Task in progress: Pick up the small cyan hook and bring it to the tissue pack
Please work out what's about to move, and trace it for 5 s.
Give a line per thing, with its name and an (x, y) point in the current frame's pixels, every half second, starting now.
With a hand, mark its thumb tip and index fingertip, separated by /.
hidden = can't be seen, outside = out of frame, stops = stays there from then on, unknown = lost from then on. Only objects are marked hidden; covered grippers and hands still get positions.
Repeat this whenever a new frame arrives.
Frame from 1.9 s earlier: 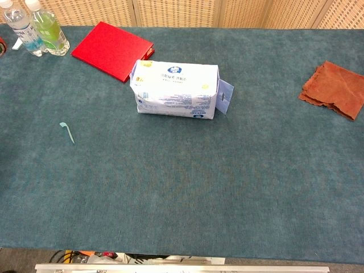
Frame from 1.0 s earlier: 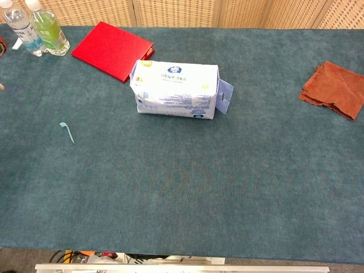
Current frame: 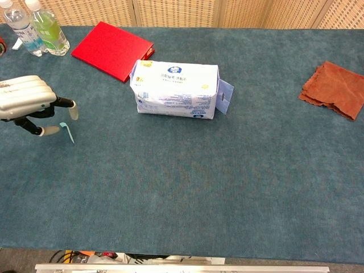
small cyan hook: (68, 131) (68, 131) (68, 131) (68, 131) (68, 131) (69, 132) (68, 130) (69, 118) (87, 97) (120, 83) (141, 79)
white robot hand: (60, 129)/(75, 119) (66, 132)/(78, 125) (65, 136)/(74, 131) (68, 138)/(73, 134) (70, 138)/(72, 135) (72, 137)/(73, 135) (73, 134)/(73, 132) (76, 121)/(76, 119) (94, 101)/(95, 99) (127, 88)/(128, 86) (148, 82)/(149, 81)

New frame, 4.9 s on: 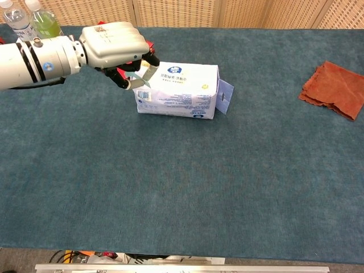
small cyan hook: (138, 78) (150, 81) (154, 81) stops
white robot hand: (144, 81)/(145, 80) (158, 85)/(158, 84) (160, 84)/(161, 83) (156, 79)/(167, 75) (158, 73)/(170, 69) (147, 76)/(163, 69) (148, 80)/(167, 67) (152, 78)/(171, 65) (158, 76)/(177, 62) (159, 74)/(176, 59) (157, 75)/(173, 62)

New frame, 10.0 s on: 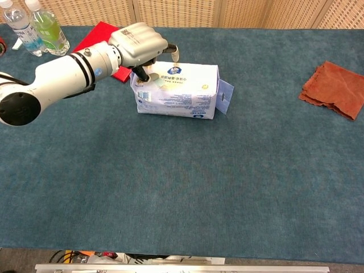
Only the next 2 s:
white robot hand: (159, 75)/(176, 62) (157, 71)/(174, 56) (133, 61)/(148, 38) (65, 60)/(75, 25) (16, 75)/(19, 36)

